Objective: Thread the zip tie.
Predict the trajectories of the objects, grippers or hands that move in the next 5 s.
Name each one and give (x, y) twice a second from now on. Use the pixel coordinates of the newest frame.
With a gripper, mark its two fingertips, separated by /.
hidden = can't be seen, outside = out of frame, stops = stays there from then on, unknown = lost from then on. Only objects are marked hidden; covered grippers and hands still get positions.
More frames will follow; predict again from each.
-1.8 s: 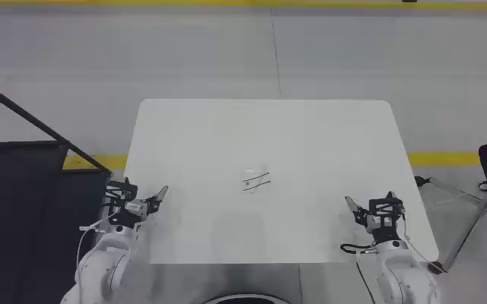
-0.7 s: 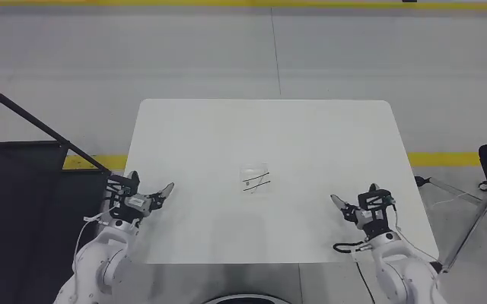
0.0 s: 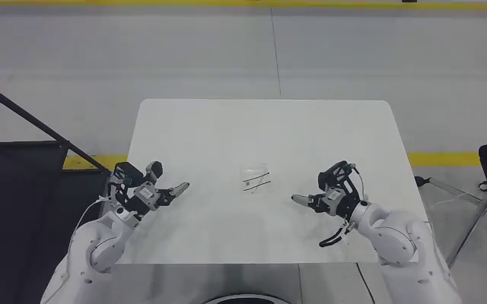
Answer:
black zip tie: (257, 186) (257, 186) (257, 186) (257, 186) (257, 186) (257, 186) (256, 186) (270, 188) (283, 190) (294, 191) (298, 190)
robot's left gripper: (156, 162)/(189, 186) (165, 161)/(197, 182) (169, 162)/(199, 186) (169, 162)/(199, 186) (169, 162)/(199, 186) (169, 162)/(199, 186) (169, 162)/(199, 186) (179, 161)/(207, 192) (198, 165)/(220, 205) (206, 161)/(226, 199) (204, 159)/(224, 195)
robot's right gripper: (291, 198)/(321, 176) (275, 201)/(299, 179) (270, 187)/(287, 175) (267, 181)/(277, 177) (266, 179)/(272, 177) (266, 180)/(267, 179) (267, 177)/(268, 177) (272, 173)/(272, 173) (273, 182)/(274, 182) (269, 176)/(270, 176) (281, 186)/(281, 186)

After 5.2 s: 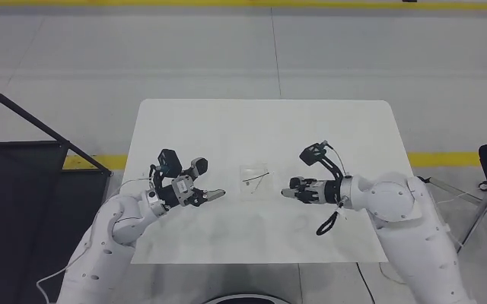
black zip tie: (298, 190) (298, 190) (298, 190) (298, 190) (298, 190) (298, 190) (298, 190) (298, 191) (295, 190) (291, 187) (287, 182)
robot's left gripper: (204, 159)/(224, 195) (199, 154)/(220, 187) (197, 154)/(218, 184) (197, 154)/(218, 184) (197, 154)/(218, 184) (195, 152)/(217, 179) (195, 152)/(217, 180) (196, 153)/(217, 181) (195, 153)/(216, 181) (195, 152)/(216, 180) (193, 151)/(214, 176)
robot's right gripper: (280, 193)/(291, 185) (276, 206)/(297, 176) (282, 218)/(303, 179) (282, 206)/(291, 181) (284, 199)/(289, 185) (282, 198)/(288, 182) (282, 196)/(286, 184) (282, 195)/(286, 185) (283, 193)/(285, 187) (281, 186)/(281, 185) (277, 168)/(277, 168)

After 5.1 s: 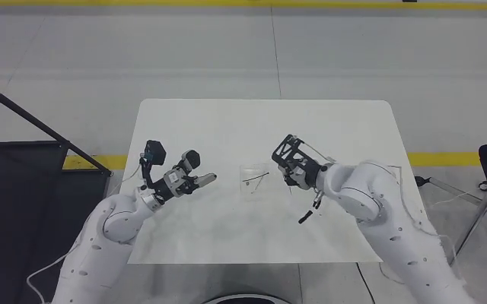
black zip tie: (287, 181) (277, 179) (270, 176) (259, 169) (257, 166) stops
robot's left gripper: (195, 153)/(215, 178) (208, 166)/(226, 194) (225, 163)/(246, 194) (236, 154)/(255, 185) (249, 152)/(261, 170) (250, 153)/(260, 169) (255, 156)/(260, 164) (257, 160)/(258, 160) (255, 159)/(255, 160) (256, 164)/(256, 165) (258, 164)/(258, 165)
robot's right gripper: (278, 167)/(278, 166) (271, 163)/(272, 163) (263, 160)/(264, 159) (255, 152)/(256, 152) (254, 151)/(254, 151) (253, 151)/(253, 151) (251, 152)/(251, 152) (251, 152)/(251, 152) (246, 163)/(276, 139) (264, 190)/(289, 151) (274, 207)/(286, 163)

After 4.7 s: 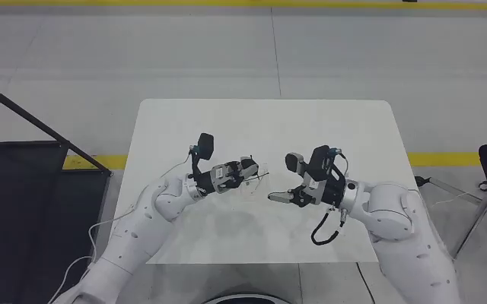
black zip tie: (256, 168) (255, 167) (254, 167) (255, 167) (255, 167) (255, 167) (253, 166) (253, 166) (253, 166) (253, 165) (247, 164)
robot's left gripper: (259, 165)/(259, 165) (258, 165)/(258, 165) (257, 164)/(257, 164) (258, 164)/(258, 164) (258, 164)/(258, 164) (258, 163)/(258, 164) (256, 160)/(257, 164) (255, 158)/(256, 164) (254, 158)/(255, 162) (254, 159)/(254, 160) (244, 152)/(244, 152)
robot's right gripper: (269, 199)/(287, 157) (274, 207)/(286, 164) (263, 202)/(276, 166) (257, 185)/(261, 172) (254, 182)/(256, 177) (255, 180)/(255, 179) (255, 179)/(255, 179) (255, 179)/(255, 178) (254, 178)/(254, 178) (254, 178)/(254, 178) (261, 181)/(271, 162)

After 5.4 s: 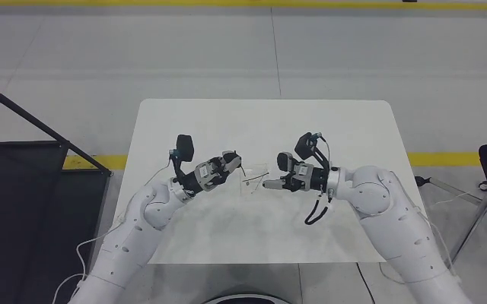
black zip tie: (256, 178) (256, 178) (256, 178) (256, 177) (257, 176) (258, 175) (261, 175) (267, 174) (273, 174) (269, 172) (264, 169)
robot's right gripper: (264, 186)/(279, 158) (260, 163)/(294, 156) (260, 170)/(282, 164) (261, 171)/(275, 168) (265, 169)/(267, 168) (266, 166)/(266, 166) (267, 164)/(267, 164) (279, 165)/(280, 165) (286, 170)/(286, 170) (280, 167)/(280, 167) (280, 164)/(280, 164)

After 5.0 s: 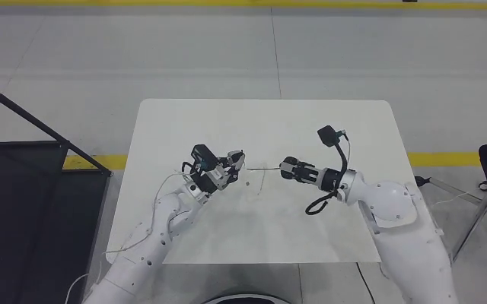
black zip tie: (264, 169) (263, 164) (266, 163) (265, 162) (265, 162) (265, 161) (264, 161) (263, 160) (263, 159) stops
robot's right gripper: (280, 164)/(280, 164) (278, 160)/(278, 160) (281, 159)/(281, 159) (280, 159)/(281, 159) (280, 158)/(280, 158) (280, 158)/(280, 158) (279, 157)/(279, 157) (277, 156)/(277, 157) (277, 153)/(277, 153) stops

